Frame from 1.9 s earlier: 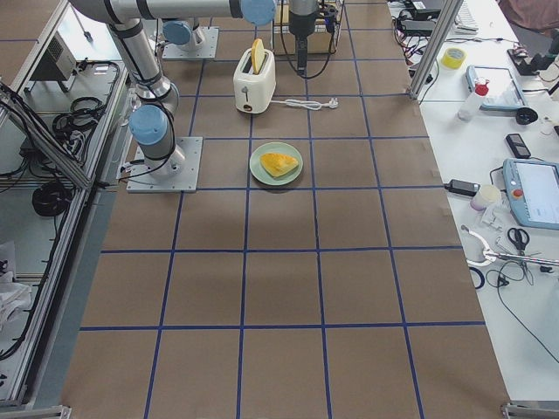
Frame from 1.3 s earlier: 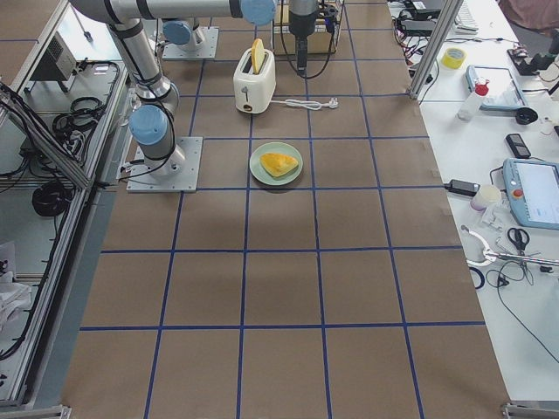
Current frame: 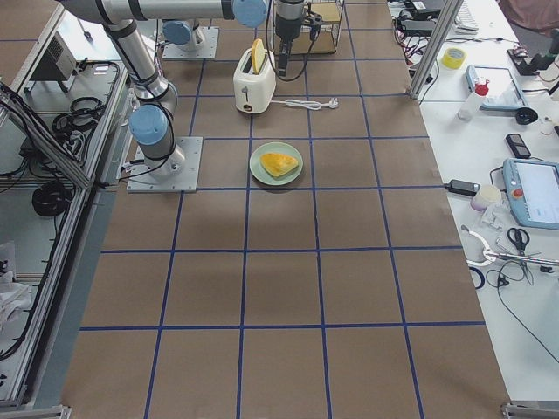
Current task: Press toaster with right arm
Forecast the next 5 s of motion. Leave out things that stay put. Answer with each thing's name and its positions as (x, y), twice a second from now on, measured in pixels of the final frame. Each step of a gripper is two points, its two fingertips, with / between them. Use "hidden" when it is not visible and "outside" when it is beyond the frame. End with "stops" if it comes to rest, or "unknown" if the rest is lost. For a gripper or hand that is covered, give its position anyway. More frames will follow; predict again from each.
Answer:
robot's right gripper: (285, 59)/(282, 75) (256, 65)/(255, 67) (249, 66)/(249, 66) (245, 73)/(245, 73) (245, 78)/(245, 78) (249, 85)/(249, 85) (245, 84)/(245, 84) (239, 83)/(239, 83) (235, 85)/(235, 85) (239, 87)/(239, 87) (240, 88)/(240, 88)

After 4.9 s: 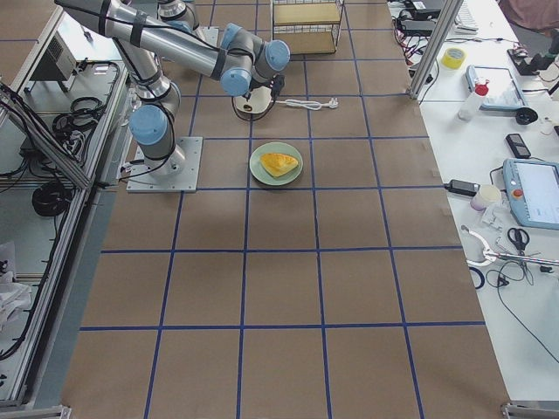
bread slice: hidden hidden hidden hidden (258, 67) (258, 64) (258, 59) (258, 56) hidden (258, 55) (258, 55)
robot's right gripper: (239, 88)/(239, 88) (241, 90)/(241, 90) (243, 93)/(243, 93) (243, 95)/(243, 95) (242, 99)/(242, 99) (242, 102)/(242, 102) (245, 101)/(245, 101) (251, 95)/(251, 95) (263, 78)/(263, 78) (279, 69)/(279, 69) (302, 59)/(301, 69)

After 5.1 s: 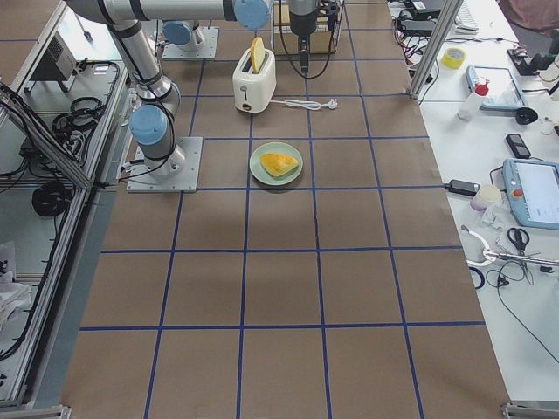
robot's right gripper: (305, 58)/(304, 71) (303, 56)/(308, 73) (306, 53)/(312, 70) (309, 58)/(315, 76) (307, 61)/(312, 79) (303, 64)/(307, 81) (300, 64)/(304, 81) (297, 62)/(300, 80) (296, 58)/(298, 76) stops

